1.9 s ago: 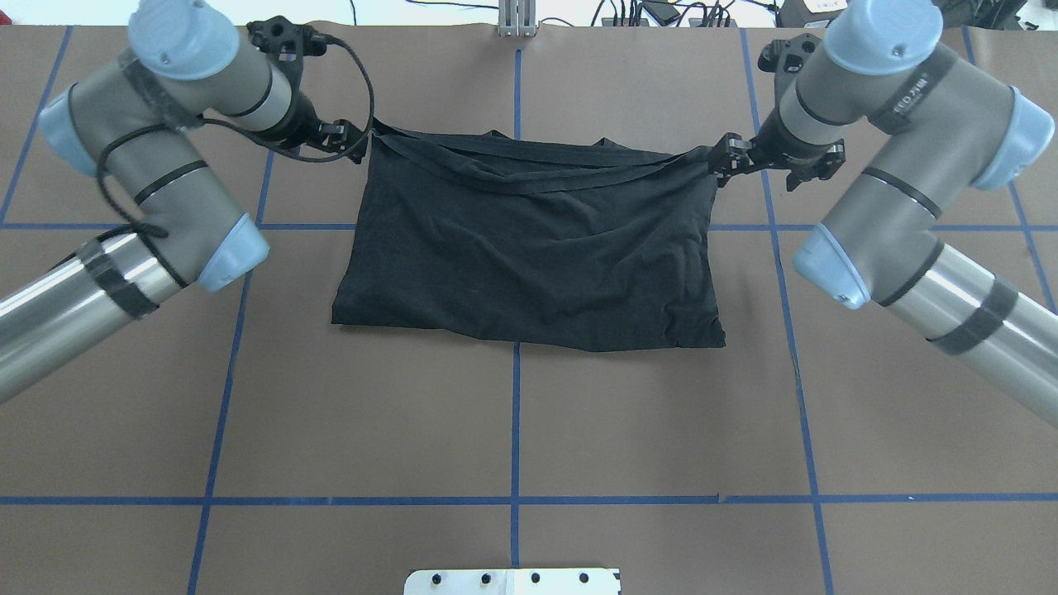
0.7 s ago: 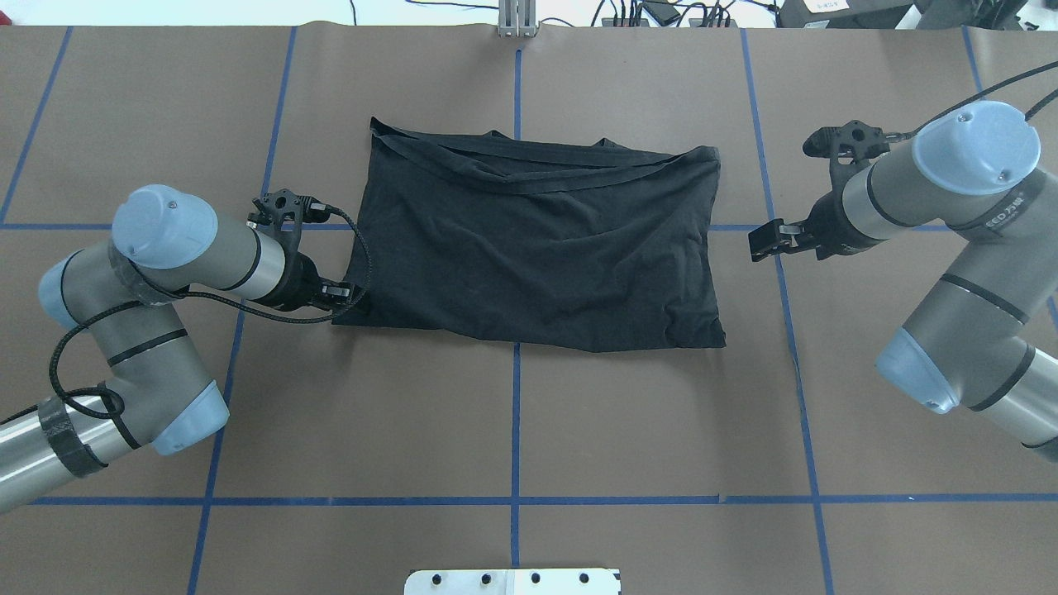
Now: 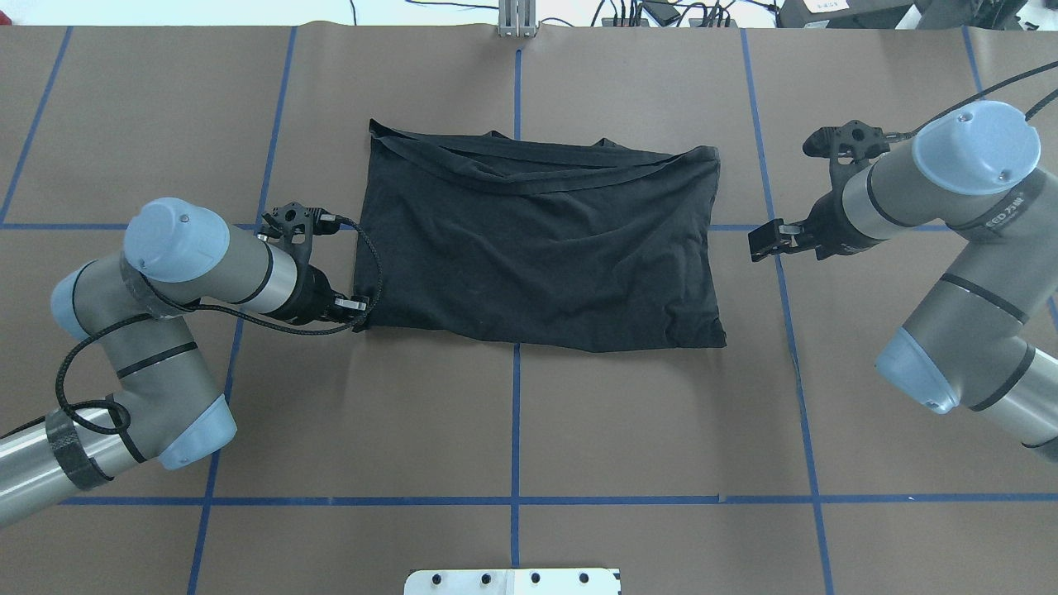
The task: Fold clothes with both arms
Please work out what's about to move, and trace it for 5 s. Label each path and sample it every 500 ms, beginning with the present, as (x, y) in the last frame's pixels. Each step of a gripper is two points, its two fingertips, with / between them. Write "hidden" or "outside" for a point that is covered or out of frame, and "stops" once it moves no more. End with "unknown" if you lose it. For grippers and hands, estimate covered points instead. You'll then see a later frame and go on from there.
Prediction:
black t-shirt: (536, 241) (537, 241) (521, 222) (503, 201) (488, 183) stops
robot's left gripper: (358, 321)/(366, 321) (361, 314)/(362, 314) (321, 219)/(322, 219) (327, 111)/(328, 111) (327, 73)/(344, 76) (294, 86)/(345, 96) (293, 97)/(345, 104) (298, 98)/(350, 102) (299, 98)/(351, 102) (296, 102)/(348, 105) (294, 107)/(346, 111)
robot's right gripper: (753, 256)/(813, 254) (751, 256)/(810, 254) (741, 258)/(800, 257) (732, 263)/(791, 263) (705, 258)/(764, 257) (613, 200)/(671, 201) (594, 167)/(646, 168) (600, 164)/(643, 166) (593, 157)/(615, 158) stops

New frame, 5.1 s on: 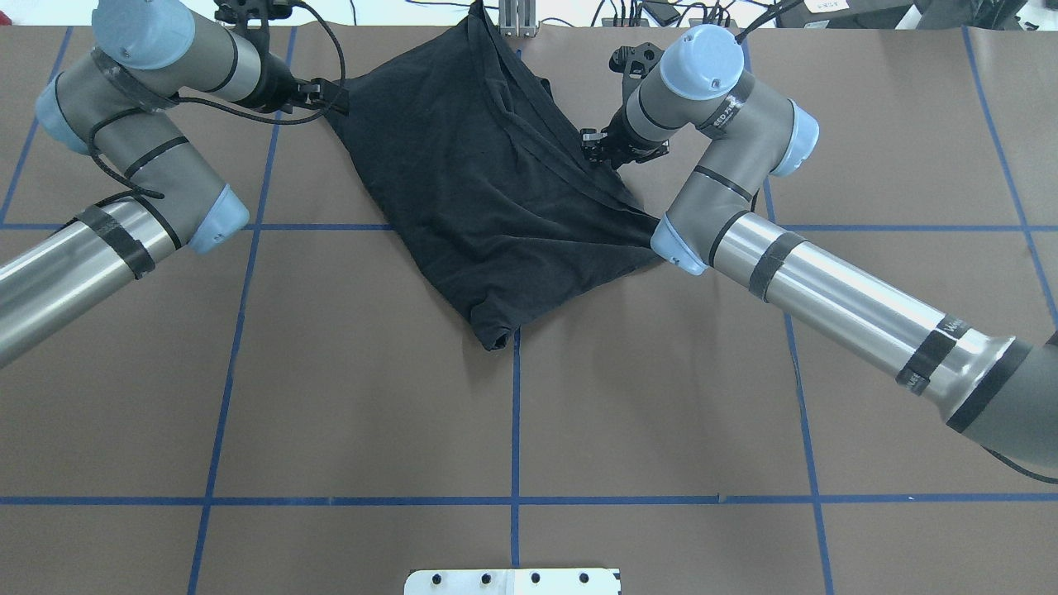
black t-shirt: (488, 183) (488, 183) (488, 183) (500, 207) (504, 238) (503, 248) stops
robot's left gripper: (294, 107)/(346, 111) (294, 108)/(346, 112) (294, 108)/(346, 112) (295, 111)/(347, 114) (294, 117)/(346, 120) (299, 118)/(351, 121) (313, 154)/(363, 154) (311, 247)/(361, 241) (328, 356)/(379, 343) (364, 390)/(412, 371) (388, 403)/(422, 388)
robot's right gripper: (591, 164)/(611, 165) (591, 167)/(611, 168) (601, 169)/(604, 169) (616, 200)/(619, 200) (602, 277)/(605, 277) (598, 290)/(607, 291) (582, 286)/(630, 289) (589, 322)/(653, 325) (588, 337)/(651, 340) stops

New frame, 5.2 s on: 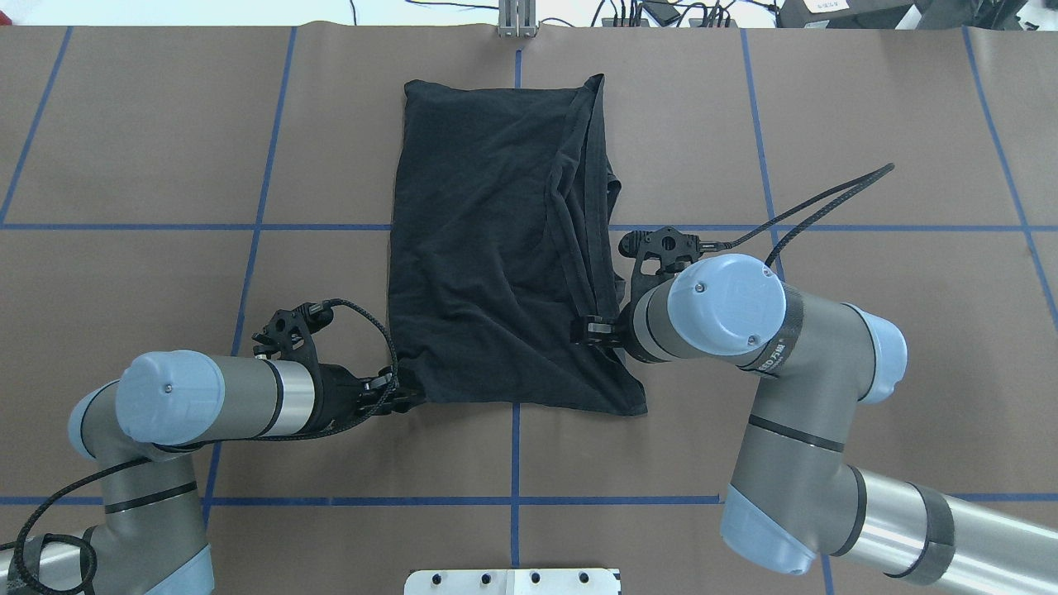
black t-shirt: (503, 250) (503, 250) (503, 250) (503, 250) (503, 250) (503, 250) (504, 251) (513, 260) (533, 320) (545, 345) (554, 315)
robot's left gripper: (389, 405)/(422, 391) (406, 400)/(408, 399) (407, 401)/(409, 400) (408, 401)/(410, 400) (408, 401)/(410, 400) (408, 401)/(410, 400) (409, 401)/(411, 400) (411, 402)/(412, 401) (407, 451)/(409, 450) (417, 471)/(418, 470) (440, 374)/(442, 373)
robot's right gripper: (587, 338)/(651, 341) (585, 337)/(648, 340) (575, 322)/(636, 325) (572, 312)/(631, 315) (577, 316)/(625, 318) (589, 317)/(610, 318) (595, 318)/(605, 318) (609, 337)/(611, 337) (627, 408)/(629, 408) (632, 423)/(634, 423) (642, 372)/(644, 372)

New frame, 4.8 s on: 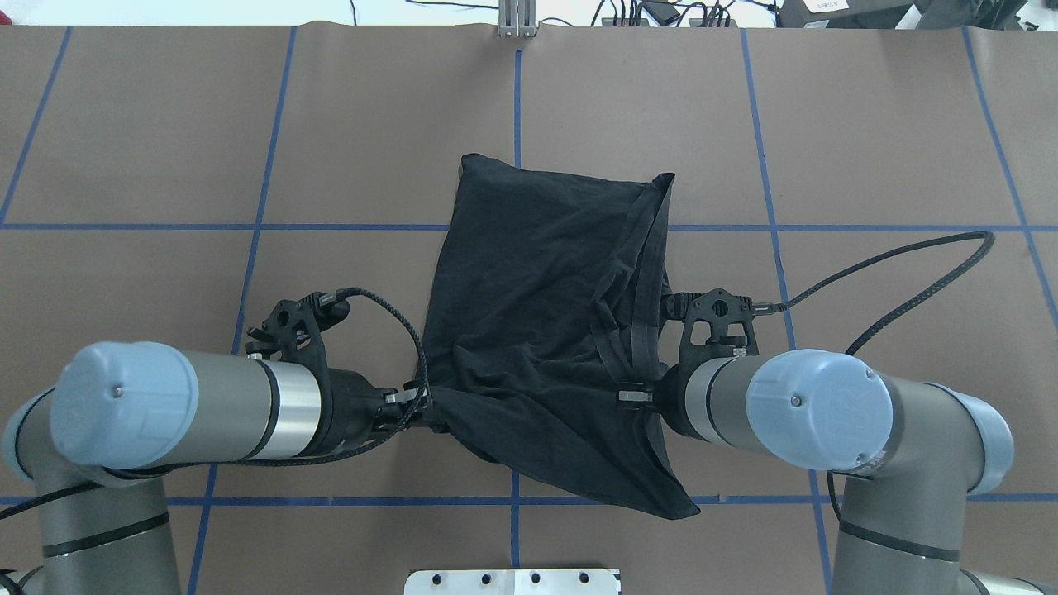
black t-shirt: (555, 331) (551, 290) (546, 263) (547, 242) (546, 224) (549, 215) stops
robot's left gripper: (434, 416)/(436, 416) (446, 295)/(448, 294) (465, 194)/(467, 194) (469, 150)/(471, 149) (468, 129)/(470, 129) (461, 126)/(463, 126) (449, 120)/(465, 116) (419, 130)/(473, 119) (392, 148)/(446, 139) (385, 153)/(439, 145) (384, 155)/(438, 146)
robot's right gripper: (641, 392)/(643, 392) (629, 339)/(632, 339) (625, 291)/(627, 291) (633, 246)/(635, 246) (627, 218)/(629, 219) (636, 218)/(638, 218) (636, 206)/(648, 207) (595, 183)/(652, 189) (554, 242)/(615, 239) (542, 279)/(604, 265) (561, 272)/(604, 257)

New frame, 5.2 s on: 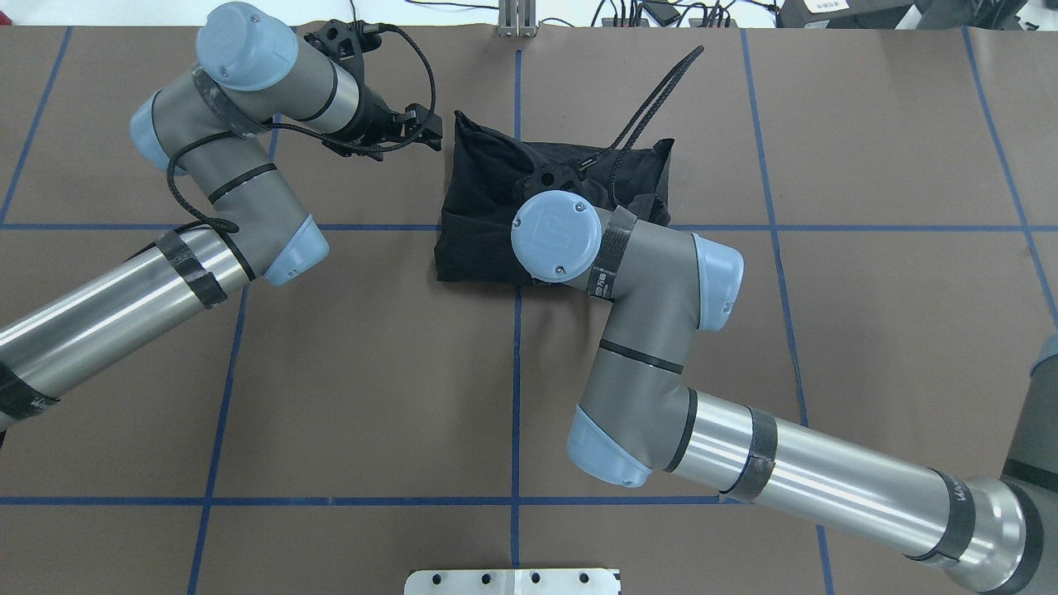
robot's right gripper: (567, 270)/(609, 253) (579, 266)/(613, 250) (589, 260)/(610, 249) (610, 233)/(610, 233) (618, 213)/(618, 213) (568, 248)/(600, 236) (552, 263)/(605, 241) (570, 256)/(604, 239) (586, 241)/(601, 233) (620, 196)/(621, 196) (642, 156)/(643, 155)

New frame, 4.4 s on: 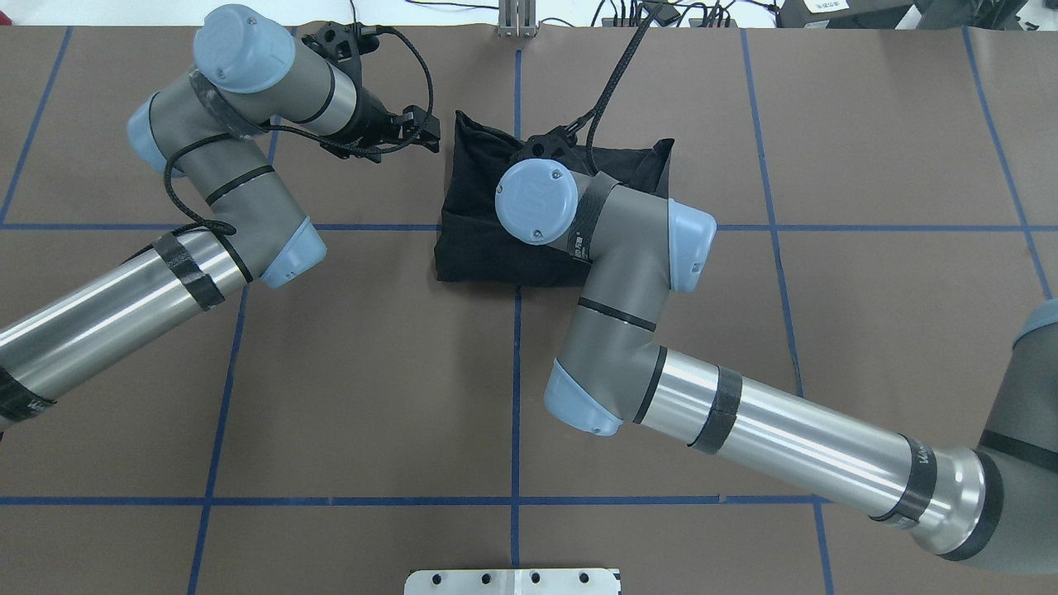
robot's left gripper: (383, 157)/(436, 148) (382, 157)/(436, 148) (383, 157)/(436, 148) (381, 155)/(435, 146) (292, 157)/(354, 163) (102, 156)/(168, 181) outside outside outside stops
robot's right gripper: (611, 207)/(612, 207) (642, 162)/(643, 161) (641, 135)/(666, 120) (662, 114)/(713, 89) (726, 127)/(782, 105) (838, 182)/(899, 154) (1021, 250)/outside outside outside outside outside

